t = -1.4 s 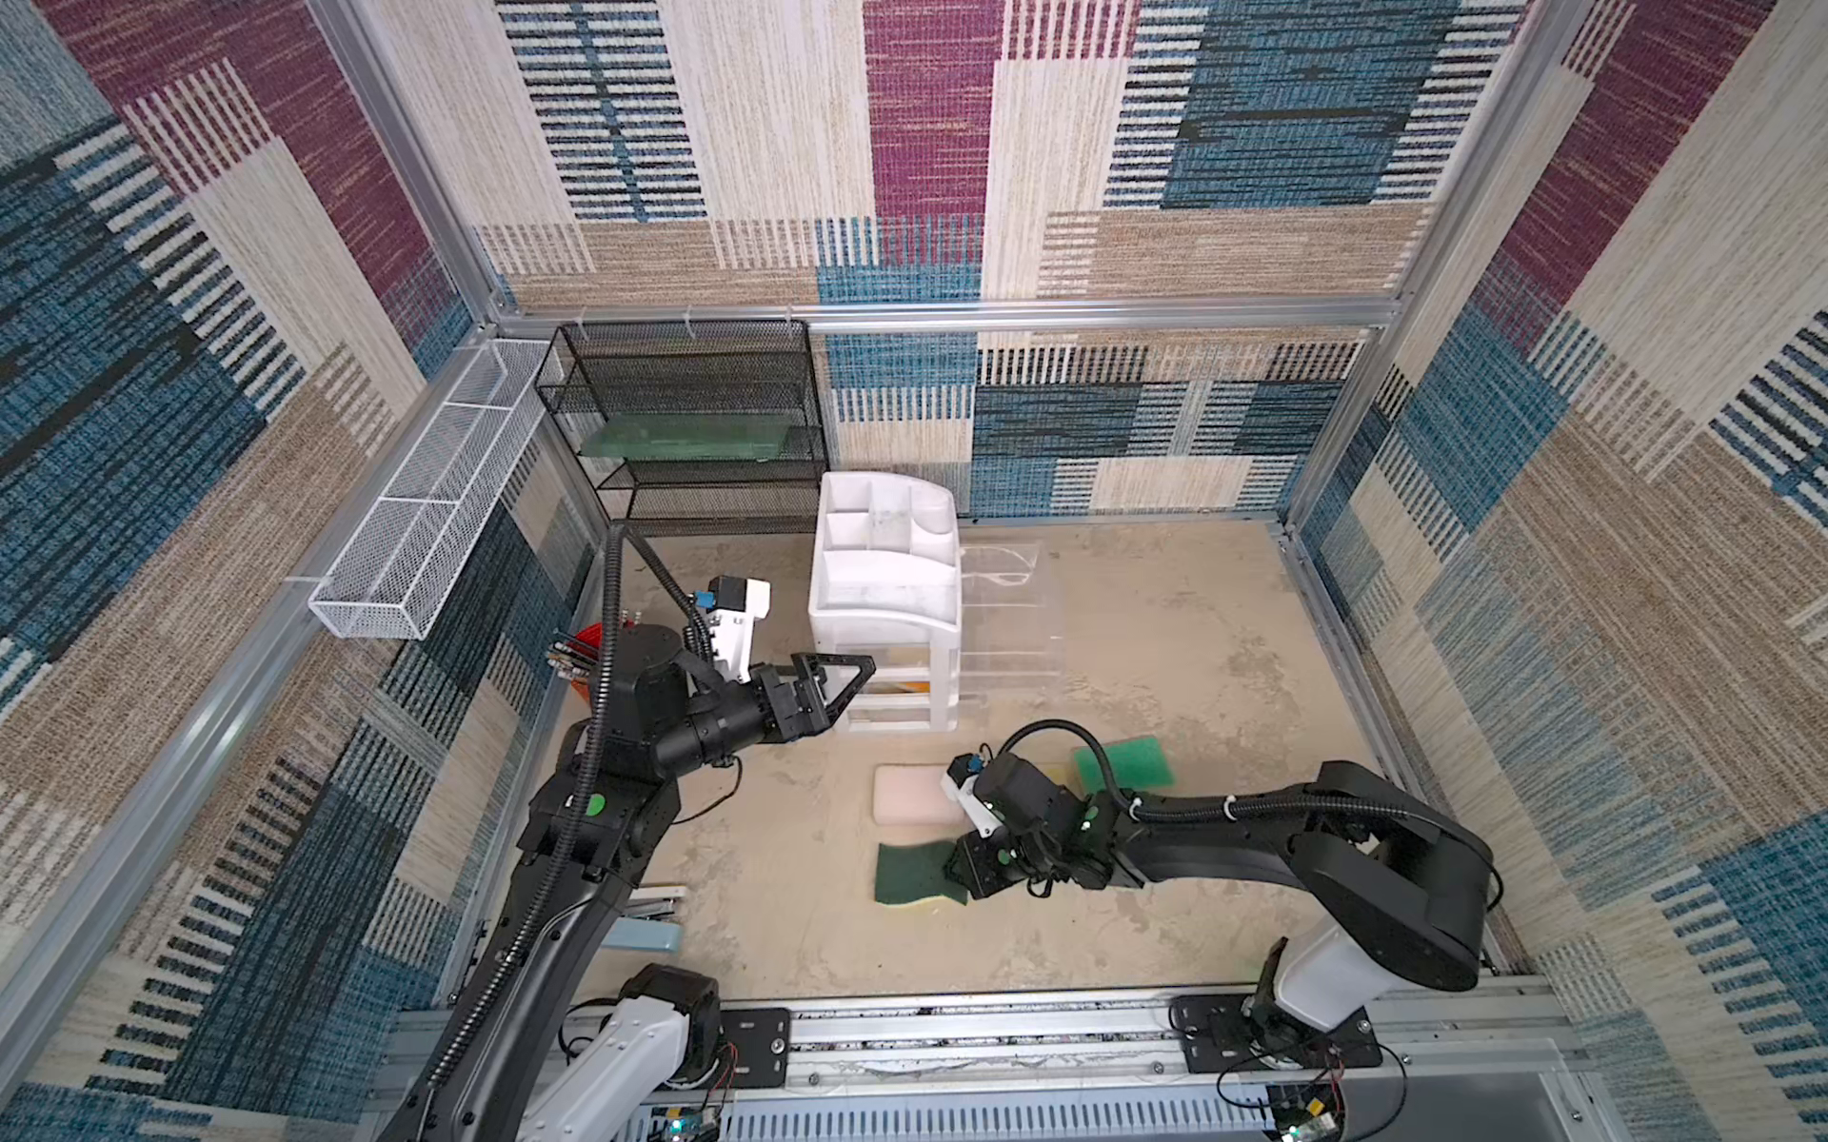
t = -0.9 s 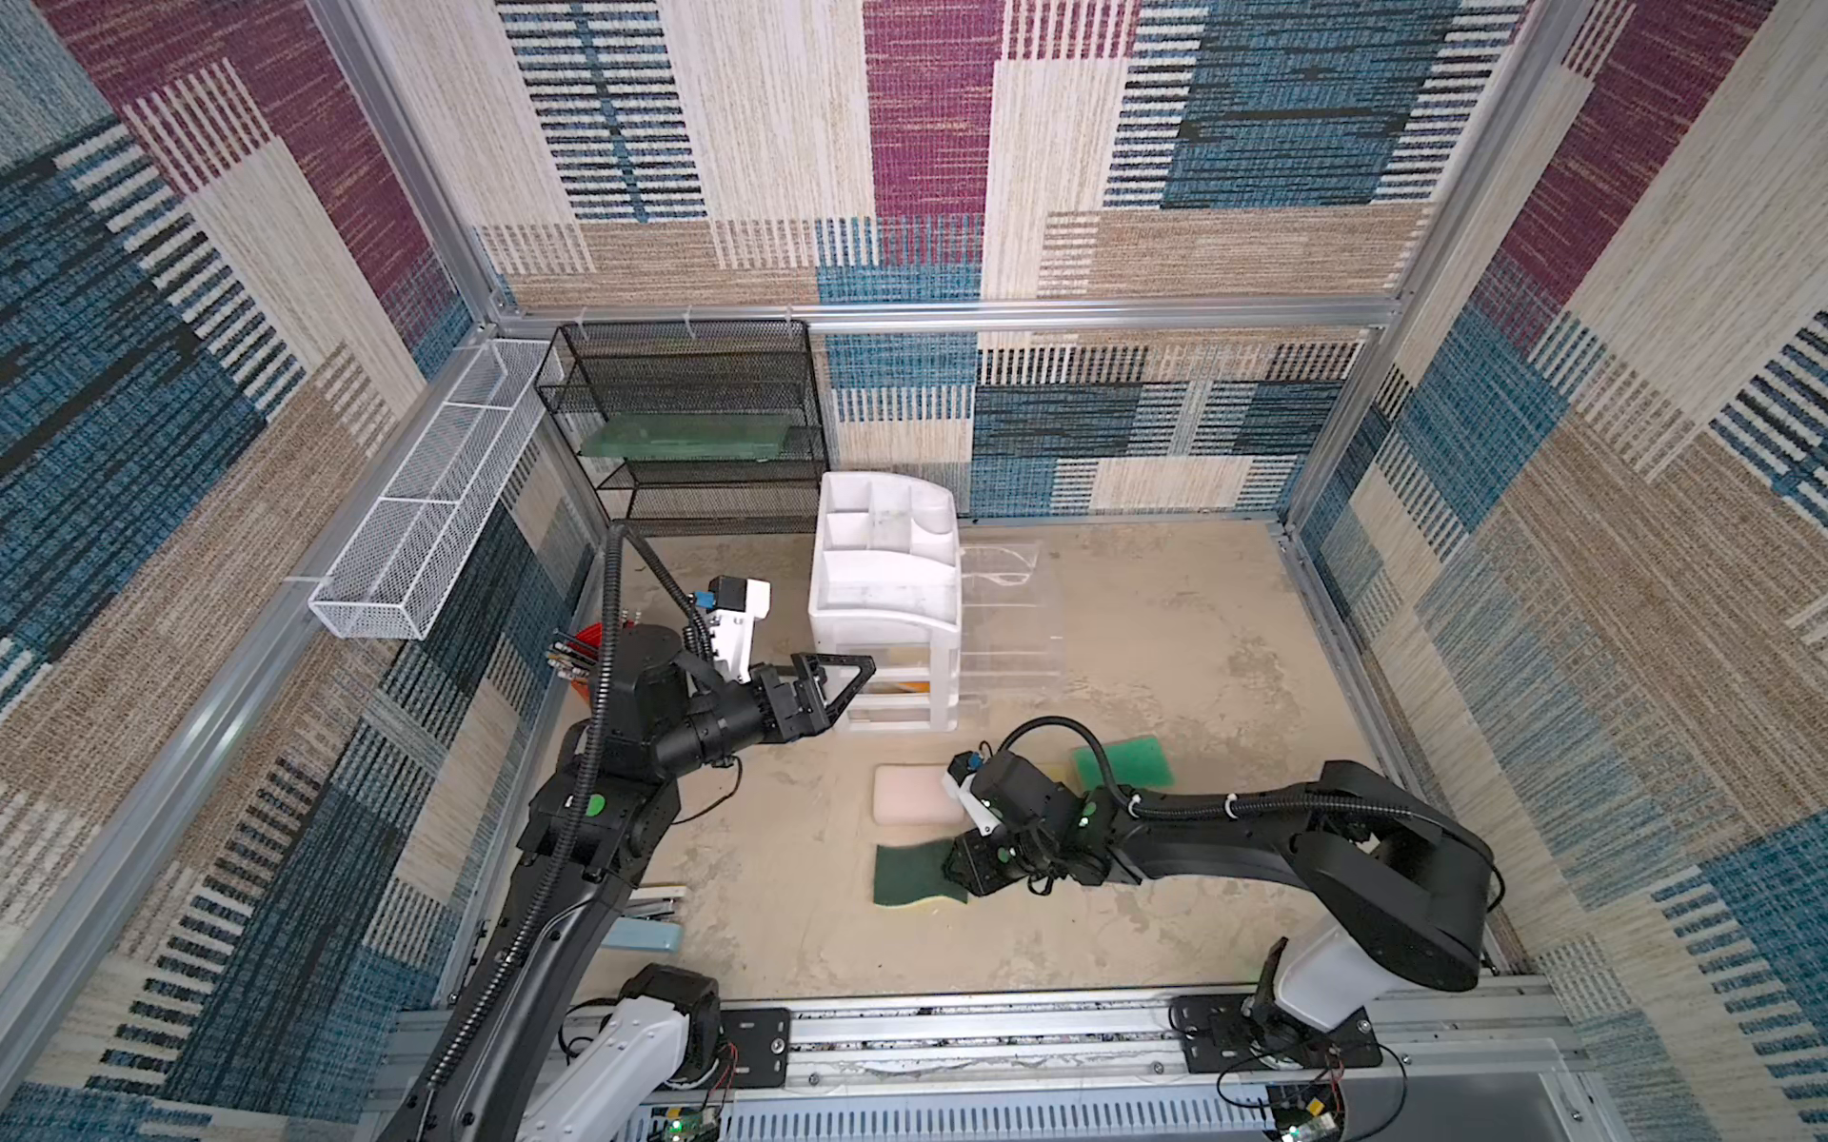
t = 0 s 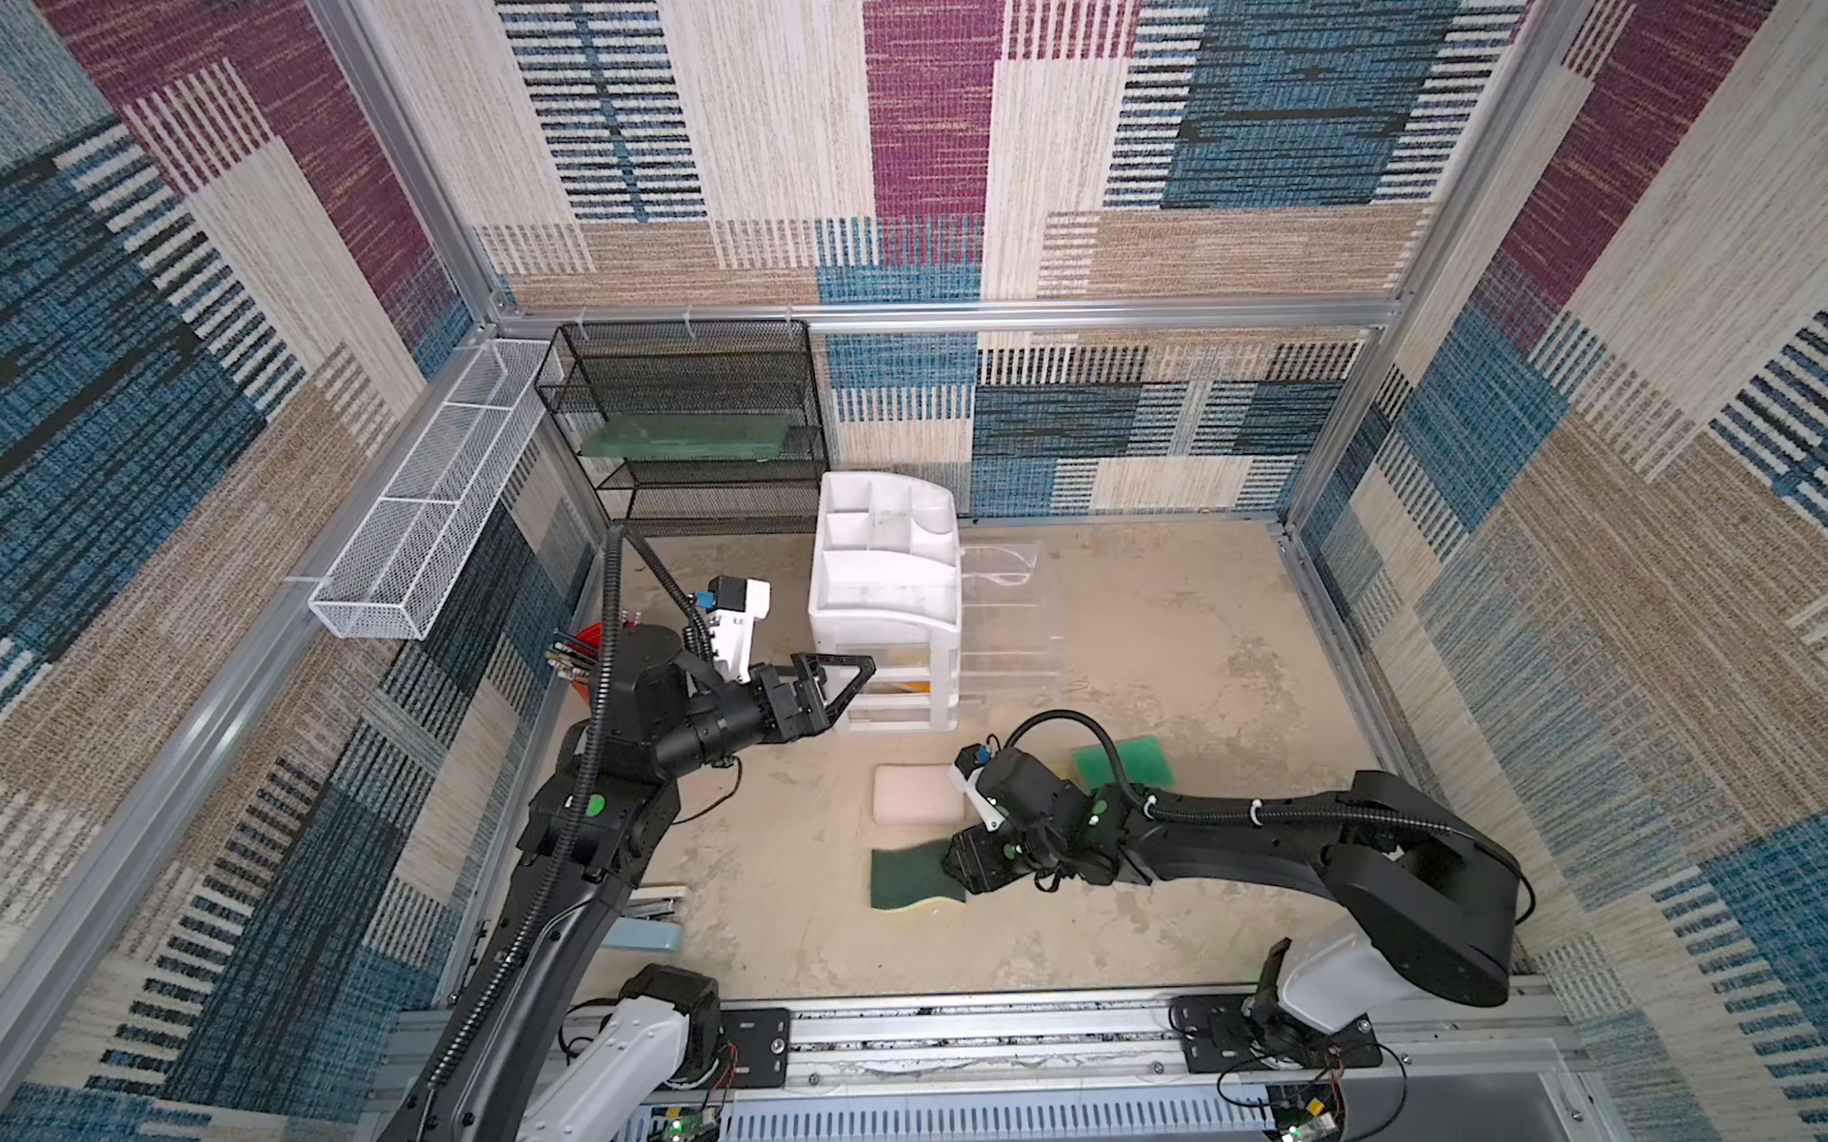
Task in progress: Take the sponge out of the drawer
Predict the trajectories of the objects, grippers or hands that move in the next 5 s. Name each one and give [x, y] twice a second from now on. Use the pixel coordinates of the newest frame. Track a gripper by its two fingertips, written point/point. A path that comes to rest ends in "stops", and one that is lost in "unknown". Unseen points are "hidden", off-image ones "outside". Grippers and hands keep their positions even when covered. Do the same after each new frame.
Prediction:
clear plastic drawer: [1002, 614] [1002, 614] [1002, 614] [1002, 614] [1002, 614] [1002, 614] [980, 614] [936, 615] [901, 617] stops
robot's left gripper: [824, 672]/[870, 663] [808, 673]/[860, 659] [768, 664]/[830, 644] [753, 622]/[819, 596] [786, 607]/[843, 585] [794, 601]/[844, 580] [803, 606]/[851, 585] [808, 605]/[854, 585] [813, 606]/[858, 586] [814, 607]/[858, 586] [793, 602]/[840, 580]
robot's right gripper: [943, 869]/[976, 854] [950, 777]/[1003, 760] [1013, 667]/[1074, 667] [1060, 611]/[1121, 623] [1102, 620]/[1164, 636] [1080, 618]/[1140, 629] [1046, 626]/[1106, 631] [995, 630]/[1053, 628] [953, 634]/[1011, 628] stops

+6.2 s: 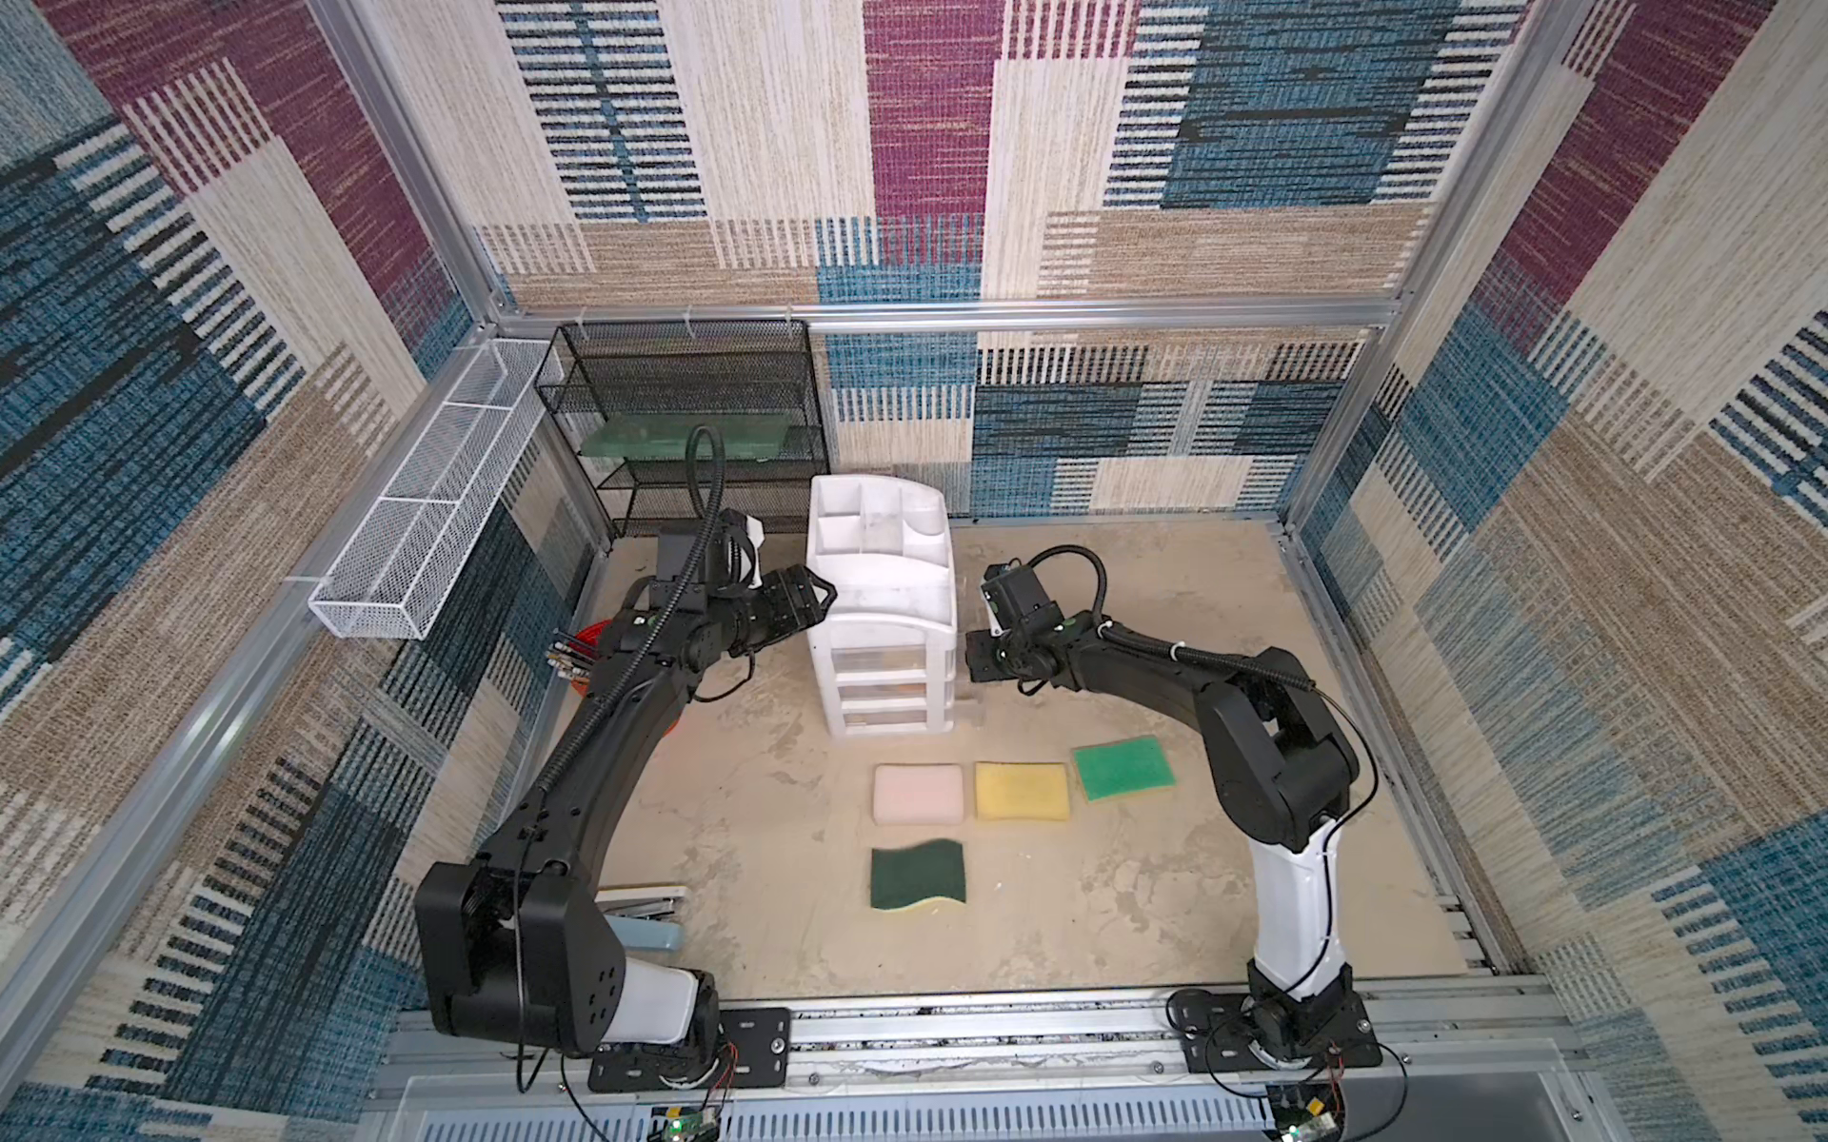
clear plastic drawer: [891, 642] [916, 642] [942, 642] [966, 642] [985, 642] stops
orange sponge: [897, 662] [921, 662] [945, 662] [968, 661] [985, 660] stops
robot's right gripper: [968, 657]/[1003, 653] [983, 651]/[988, 650] [1006, 649]/[1010, 649] [1047, 650]/[1051, 650] [1048, 646]/[1069, 648] [1012, 615]/[1052, 616] [998, 635]/[1031, 640] [987, 643]/[1016, 648] [1003, 641]/[1006, 642] [1040, 587]/[1043, 587] [1030, 593]/[1033, 591]

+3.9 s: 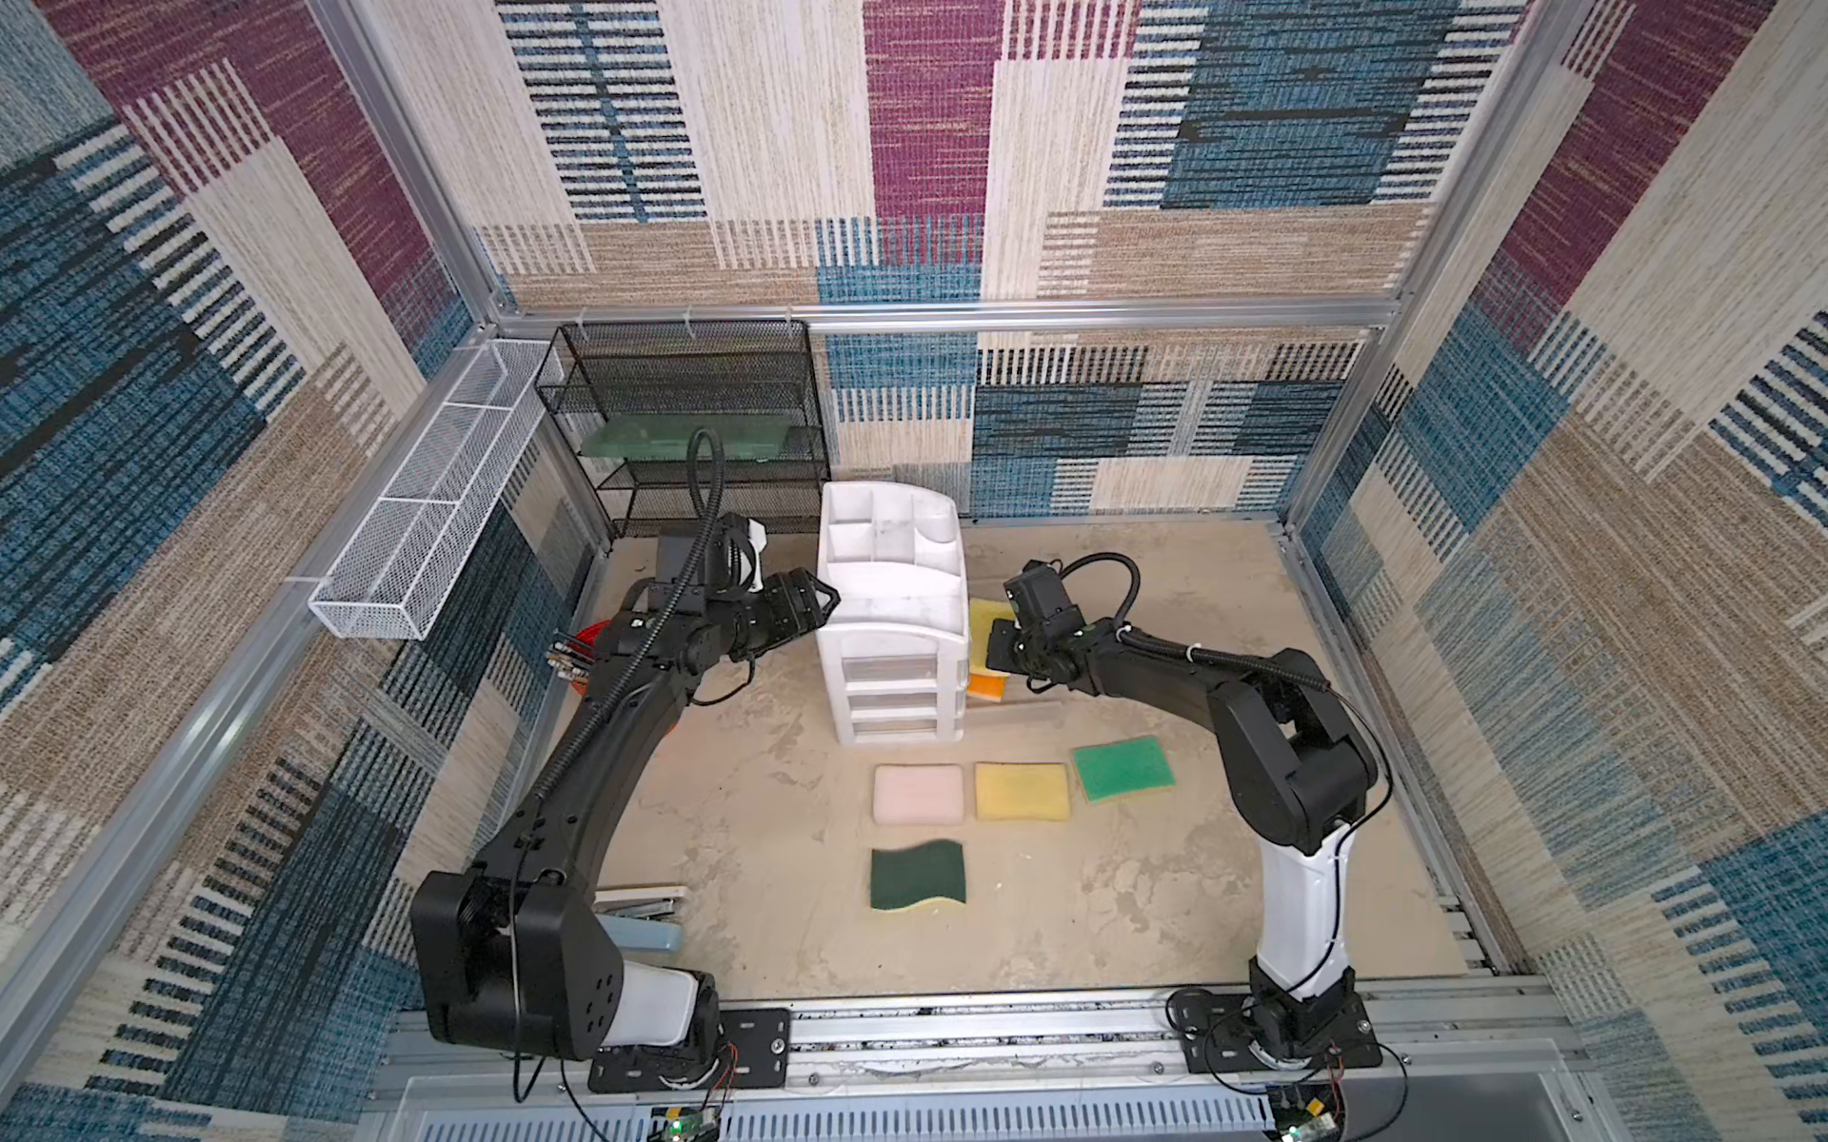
bright yellow sponge: [991, 637] [975, 633] [958, 629] [934, 625] [917, 631] [912, 636] [907, 639] [889, 624] [885, 618] [885, 616] [881, 602]
robot's left gripper: [793, 618]/[837, 596] [770, 604]/[814, 581] [803, 586]/[837, 571] [833, 587]/[854, 582] [868, 600]/[882, 600] [883, 613]/[888, 612] [879, 614]/[880, 614] [852, 608]/[854, 609] [845, 599]/[847, 600] stops
robot's right gripper: [1000, 646]/[1004, 646] [1025, 595]/[1028, 595] [1048, 579]/[1051, 578] [961, 620]/[962, 617] [941, 625]/[941, 622] [935, 628]/[935, 625] [945, 613]/[956, 579] [976, 633]/[997, 608] [923, 650]/[939, 619] [916, 640]/[923, 622] [914, 624]/[914, 622]

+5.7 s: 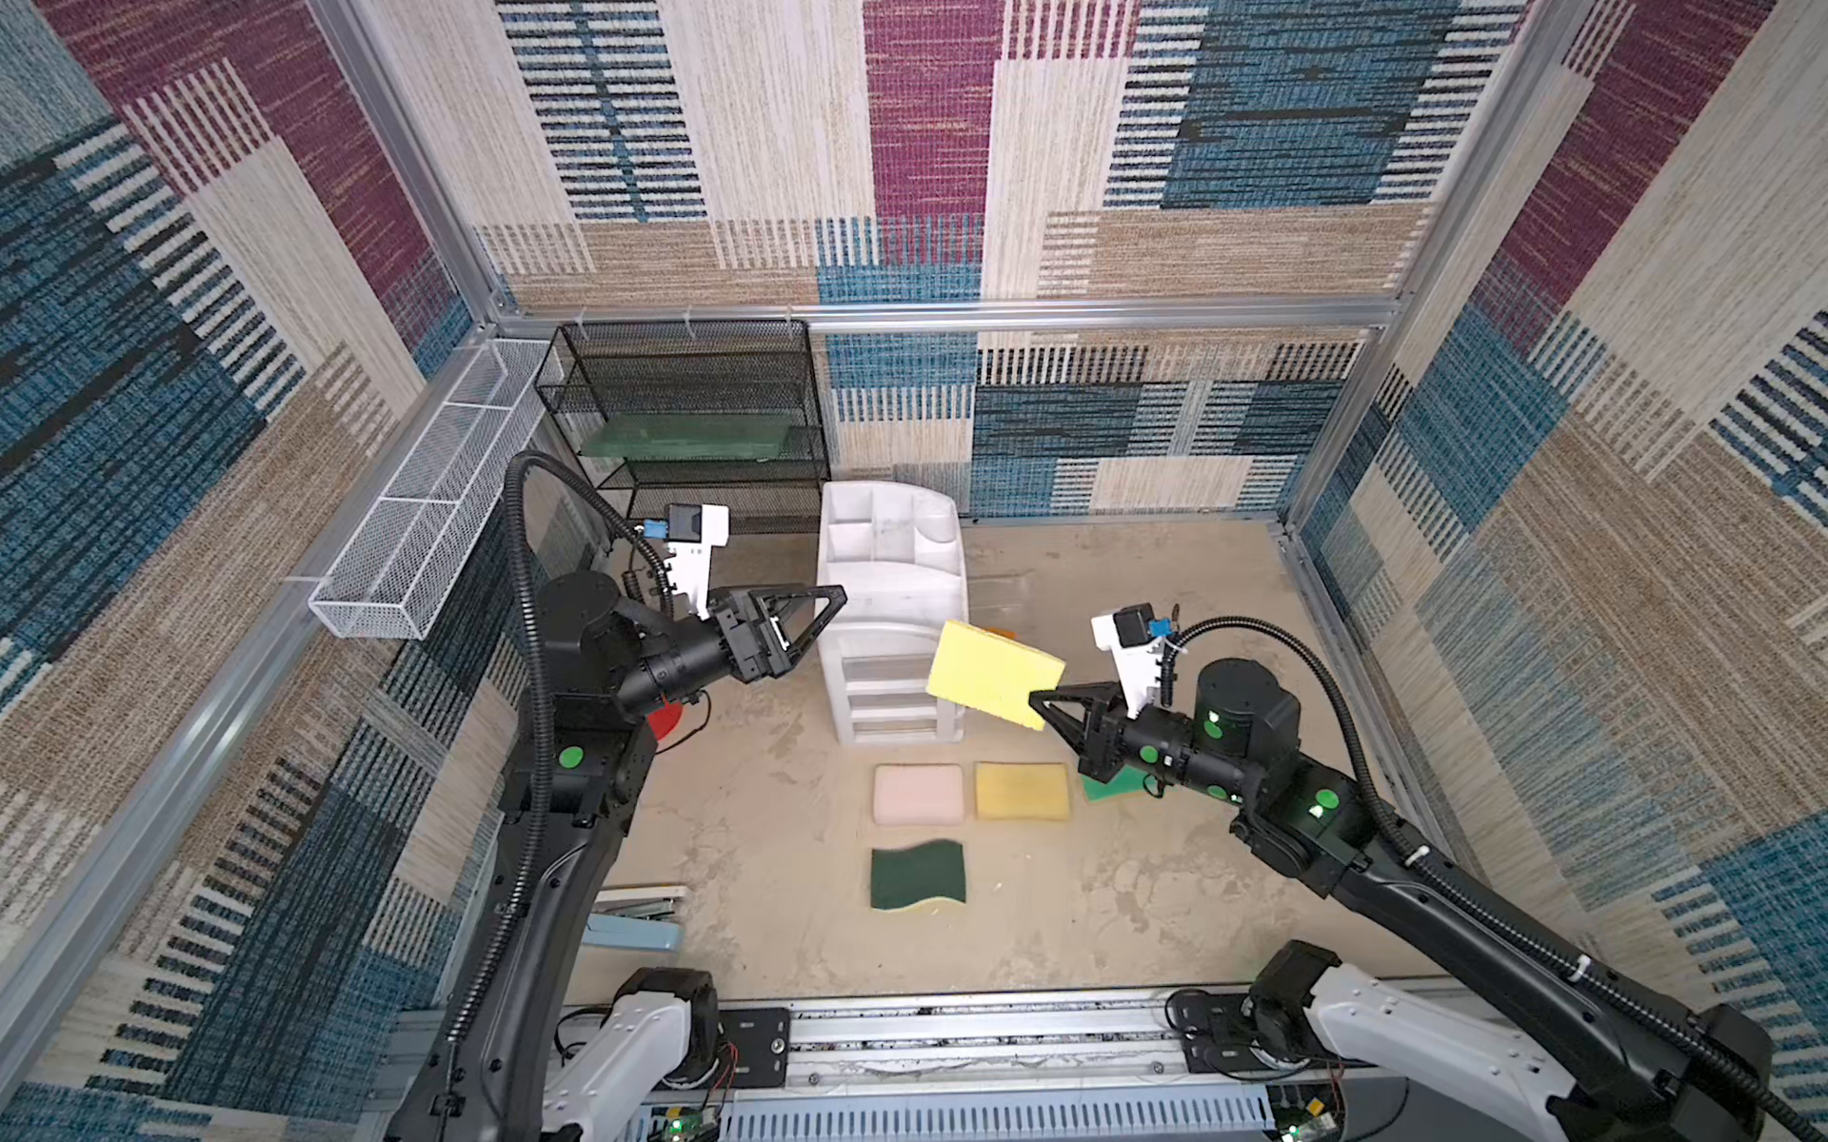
bright yellow sponge: [994, 674] [1034, 802] [1038, 862] stops
robot's right gripper: [1031, 698]/[1032, 697] [1069, 821]/[1072, 820] [1074, 895]/[1076, 895] [1068, 885]/[1071, 884] [1071, 884]/[1074, 883] [1065, 884]/[1069, 883] [1061, 879]/[1076, 876] [1057, 876]/[1084, 871] [1039, 833]/[1084, 825] [1005, 705]/[1067, 698] [1010, 656]/[1067, 656]

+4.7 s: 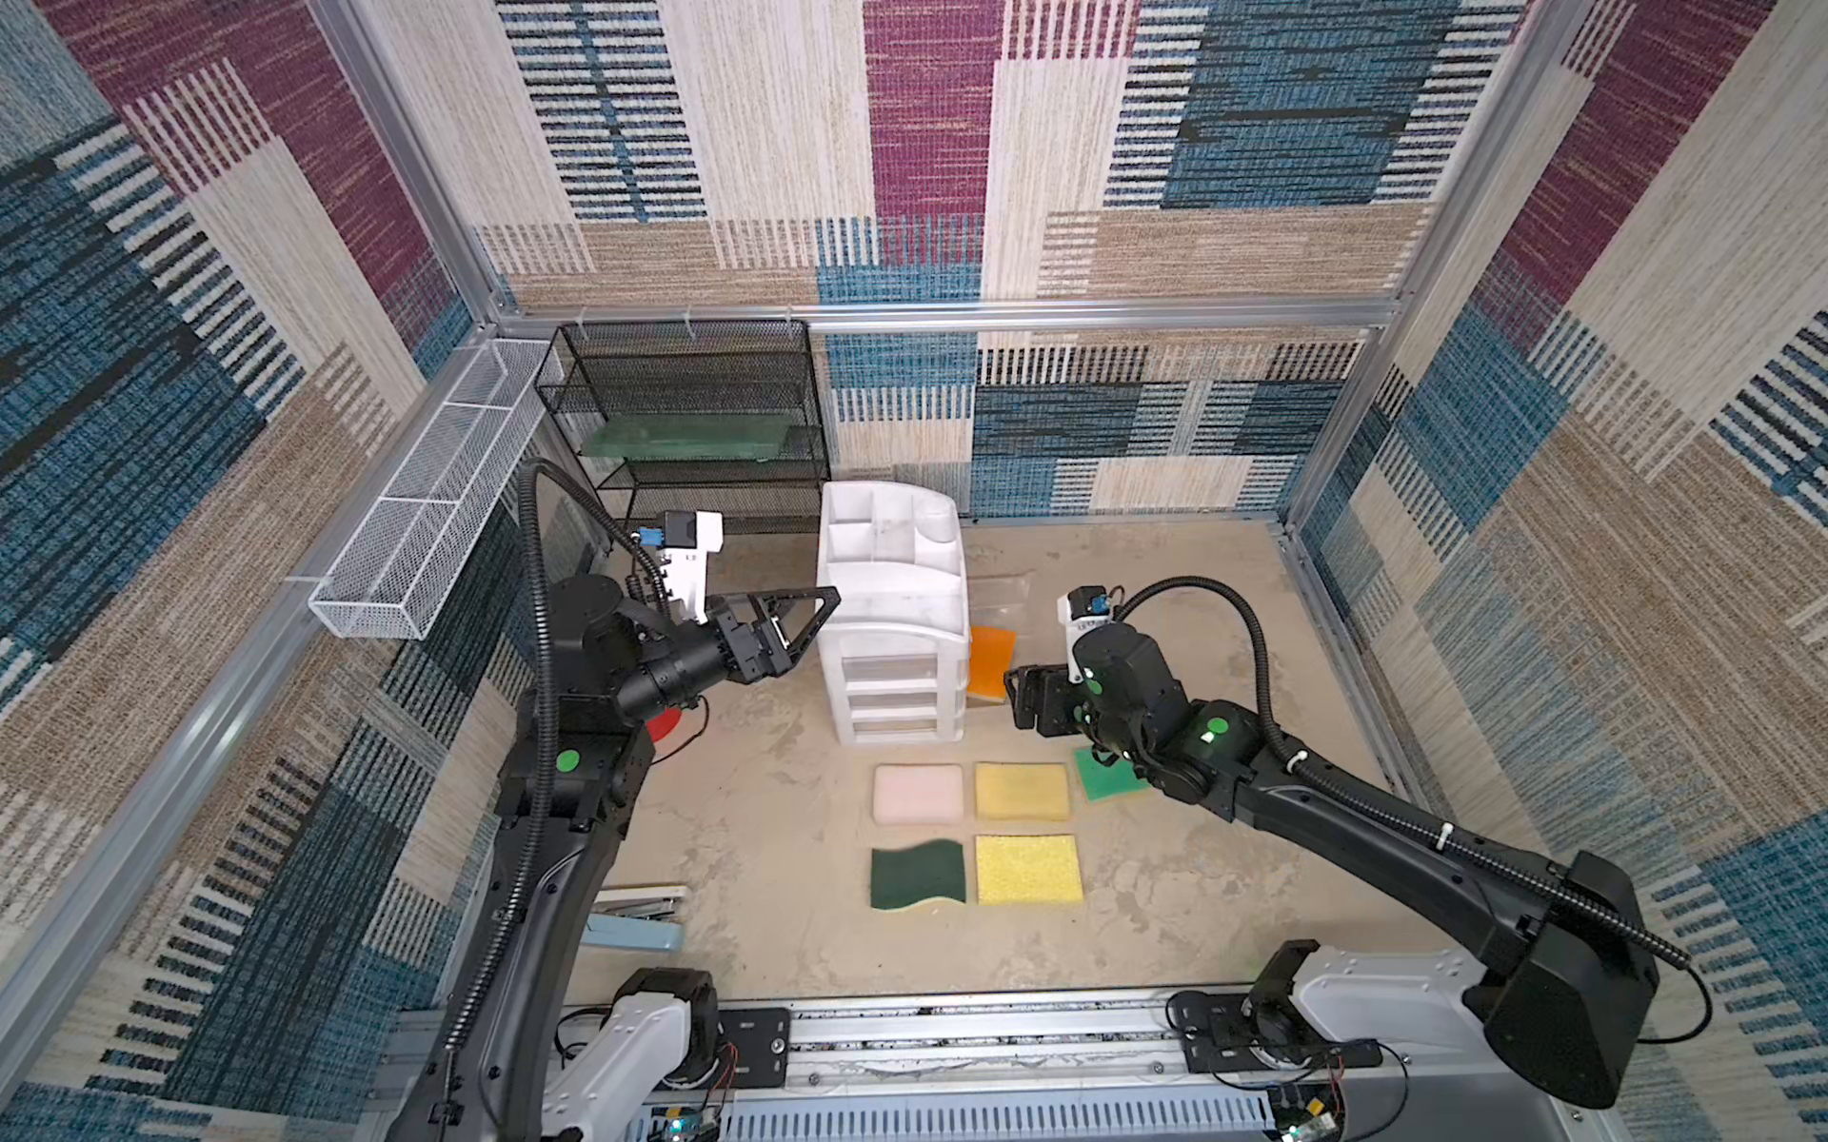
orange sponge: [988, 662] [988, 662] [988, 662] [987, 659] [986, 655] [990, 645] [1023, 601] [969, 660] [948, 686] stops
robot's left gripper: [792, 595]/[834, 594] [788, 595]/[832, 590] [787, 596]/[832, 590] [787, 597]/[831, 591] [787, 597]/[831, 591] [786, 597]/[830, 591] [800, 594]/[838, 592] [831, 605]/[856, 606] [905, 653]/[926, 649] stops
robot's right gripper: [1007, 677]/[1070, 673] [994, 661]/[1042, 660] [979, 675]/[1016, 673] [975, 680]/[1011, 679] [978, 676]/[999, 677] [988, 672]/[994, 672] [1032, 621]/[1038, 620] [995, 692]/[999, 688] [977, 713]/[979, 707] [975, 720]/[977, 715] [984, 698]/[1000, 670]

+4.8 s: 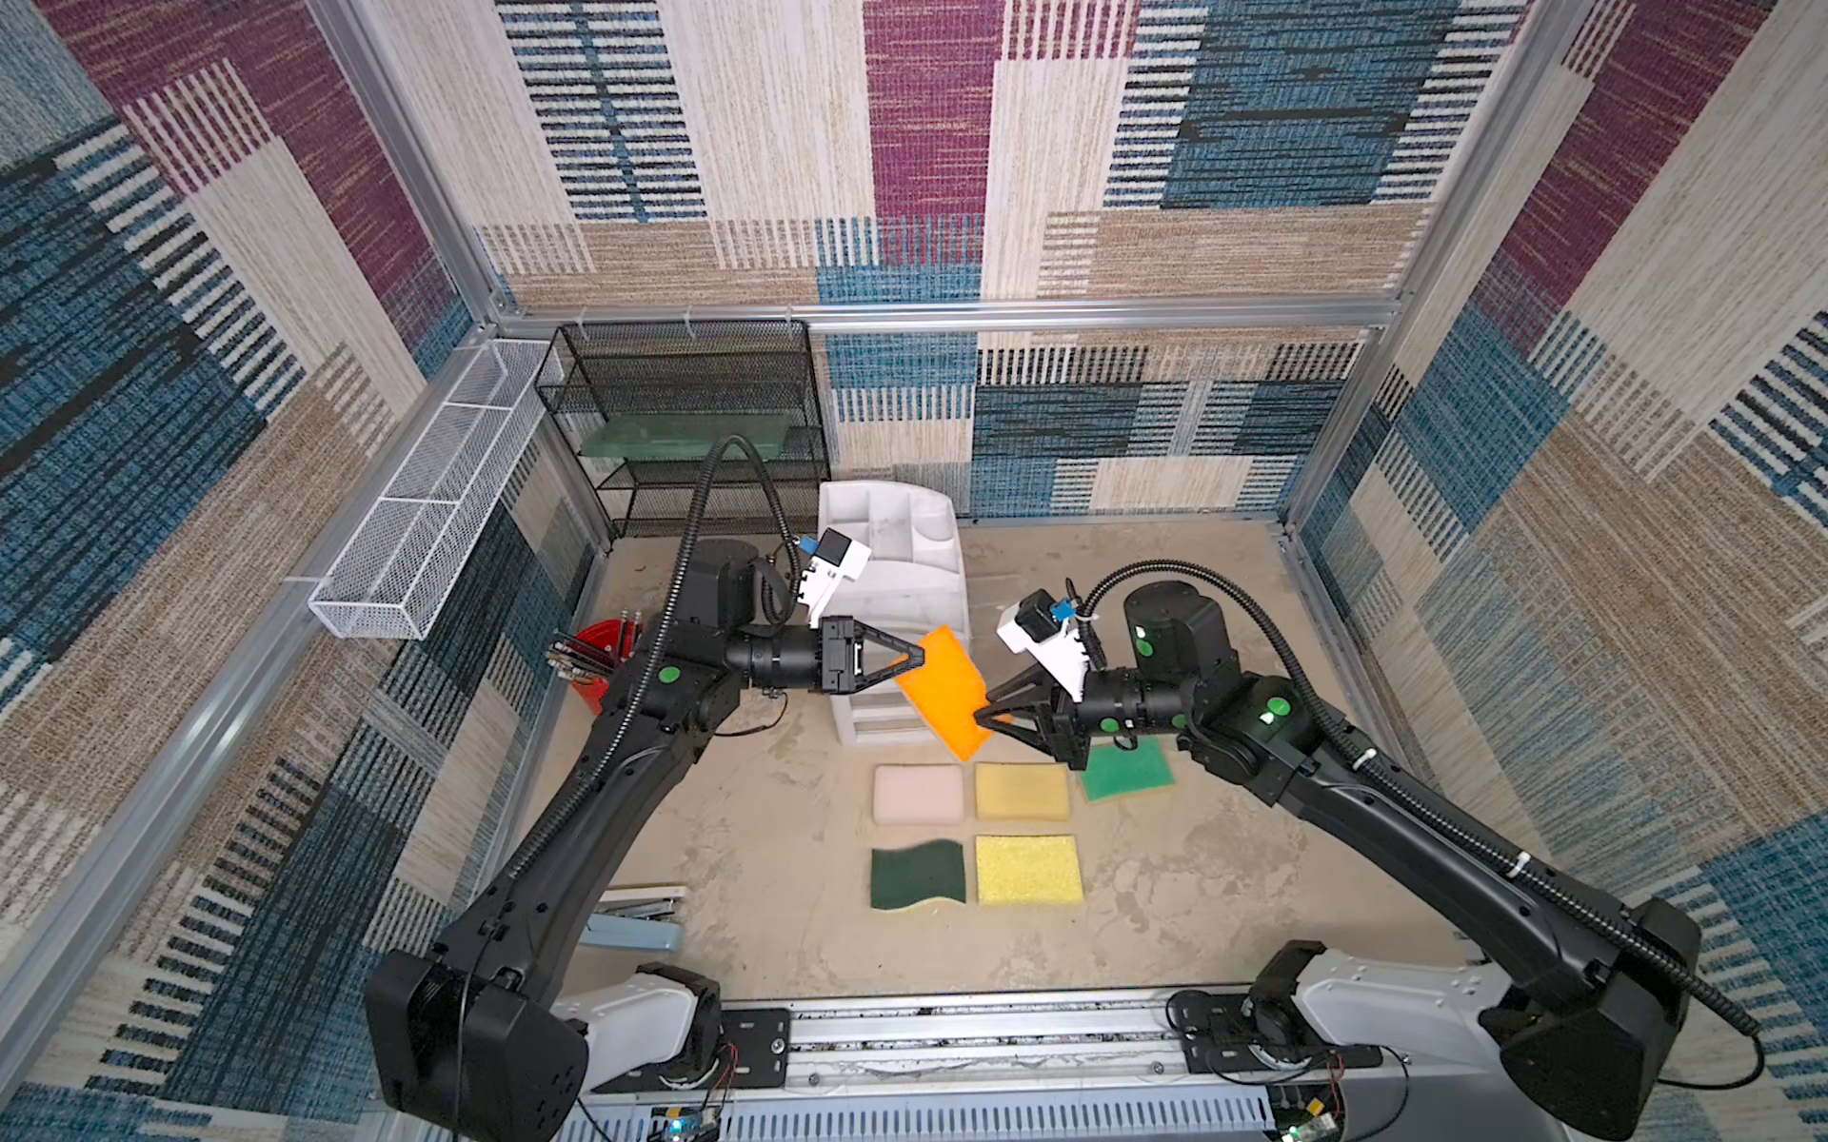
orange sponge: [945, 691] [913, 676] [884, 647] [875, 637] [874, 634] [878, 634] [880, 630] [875, 623] [869, 615] [885, 599] [904, 607]
robot's left gripper: [921, 657]/[923, 657] [881, 650]/[883, 650] [838, 625]/[840, 625] [828, 617]/[830, 617] [827, 615]/[829, 615] [831, 613]/[832, 613] [832, 612]/[834, 612] [830, 608]/[832, 607] [824, 599]/[831, 599] [828, 612]/[845, 612] [832, 616]/[848, 615]
robot's right gripper: [975, 718]/[980, 704] [1002, 674]/[1030, 650] [946, 714]/[962, 686] [906, 712]/[921, 684] [902, 698]/[913, 668] [911, 670]/[918, 651] [908, 663]/[911, 653] [910, 650]/[910, 649] [901, 632]/[902, 630] [936, 605]/[937, 604] [946, 616]/[946, 615]

